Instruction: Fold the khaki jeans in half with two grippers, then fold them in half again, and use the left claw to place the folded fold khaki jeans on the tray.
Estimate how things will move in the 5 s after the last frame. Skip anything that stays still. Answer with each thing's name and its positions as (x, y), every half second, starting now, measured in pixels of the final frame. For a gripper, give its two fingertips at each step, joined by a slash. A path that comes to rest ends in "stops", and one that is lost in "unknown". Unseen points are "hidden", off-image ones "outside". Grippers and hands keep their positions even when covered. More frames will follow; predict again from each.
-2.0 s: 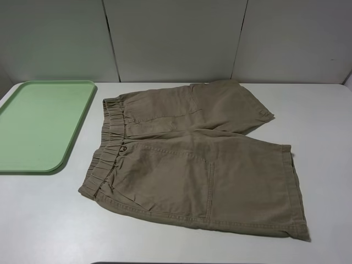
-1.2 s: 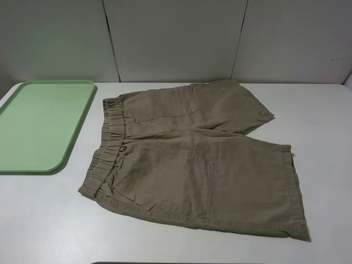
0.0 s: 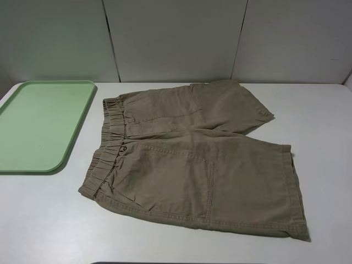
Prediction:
left gripper: outside outside outside (27, 223)/(26, 159) (57, 216)/(54, 164) (75, 219)/(78, 174) (95, 208)/(100, 167) (98, 211)/(106, 170) (98, 210)/(107, 170) (101, 207)/(109, 175) (104, 191)/(106, 187)
right gripper: outside outside (288, 173)/(316, 121) (267, 215)/(276, 156) (268, 242)/(280, 188) (269, 249)/(280, 198) (263, 249)/(272, 200) (253, 253)/(258, 207) (254, 256)/(255, 213) (258, 250)/(260, 209) (269, 254)/(271, 214)

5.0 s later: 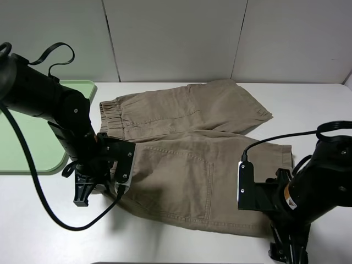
khaki shorts: (196, 161) (196, 161) (196, 161) (196, 161) (195, 158) (192, 152) (191, 146) (190, 149) (188, 151) (181, 137) (166, 136)
left gripper: (104, 191)/(106, 187) (104, 191)/(106, 187) (104, 191)/(106, 187) (104, 191)/(106, 187) (102, 188)/(105, 184) (98, 178)/(100, 174) (84, 174)/(86, 169) (67, 180)/(69, 174) (70, 174)/(73, 168) (65, 151)/(67, 146) (70, 149)/(72, 145)
right gripper: (269, 254)/(271, 213) (268, 255)/(270, 217) (265, 236)/(266, 222) (263, 229)/(264, 223) (268, 219)/(270, 214) (283, 205)/(286, 199) (299, 176)/(302, 169) (309, 160)/(313, 152) (300, 151)/(303, 145) (250, 91)/(255, 92) (214, 81)/(218, 82)

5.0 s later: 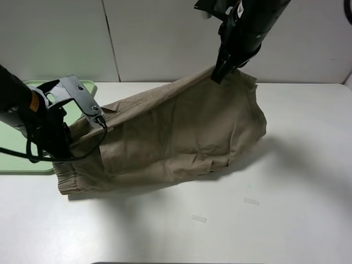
khaki shorts: (167, 136) (161, 133) (157, 133) (156, 140) (155, 142) stops
left gripper: (70, 150)/(72, 145) (72, 145)/(75, 140) (71, 141)/(76, 135) (68, 140)/(81, 126) (55, 135)/(73, 120) outside outside outside outside outside outside
right gripper: (215, 80)/(218, 82) (204, 83)/(208, 84) (199, 85)/(203, 87) (202, 86)/(210, 89) (207, 90)/(216, 90) (206, 94)/(224, 90) (206, 98)/(232, 89) (205, 103)/(240, 89) (206, 104)/(241, 89) stops

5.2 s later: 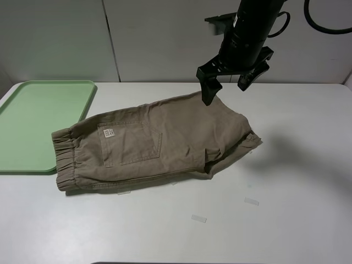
khaki shorts: (155, 142) (155, 142) (155, 142) (155, 142) (155, 142) (155, 142) (160, 140) (176, 136) (234, 109) (237, 109) (214, 120)
right gripper: (207, 105)/(243, 90) (206, 103)/(242, 89) (212, 100)/(246, 84) (223, 107)/(255, 93) (227, 121)/(258, 110) (223, 133)/(251, 122) (230, 129)/(235, 128) (245, 116)/(249, 115) (283, 67)/(287, 66) (274, 65)/(278, 64) (216, 81)/(219, 80)

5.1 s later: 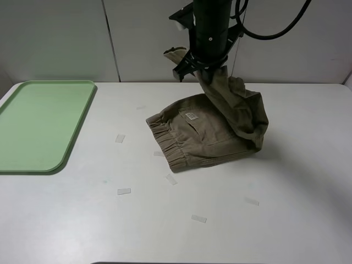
khaki shorts: (210, 122) (202, 129) (200, 134) stops
right gripper: (206, 84)/(210, 83) (199, 118)/(202, 117) (164, 130)/(202, 113) (166, 98)/(208, 81) (206, 106)/(250, 84) (263, 157)/(317, 154) (330, 206)/(347, 209) outside outside outside outside

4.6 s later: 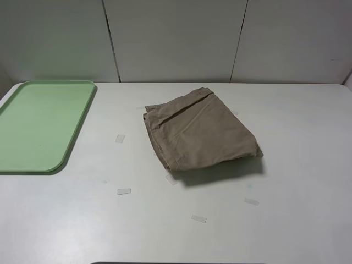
khaki shorts: (200, 132) (200, 132) (200, 132) (200, 132) (200, 132) (200, 132) (200, 132) (200, 132) (200, 132) (202, 132) (207, 131)
left gripper: outside outside outside outside outside outside outside (49, 137)/(92, 134) (97, 136)/(137, 135) (139, 136)/(177, 138) (157, 142)/(194, 144)

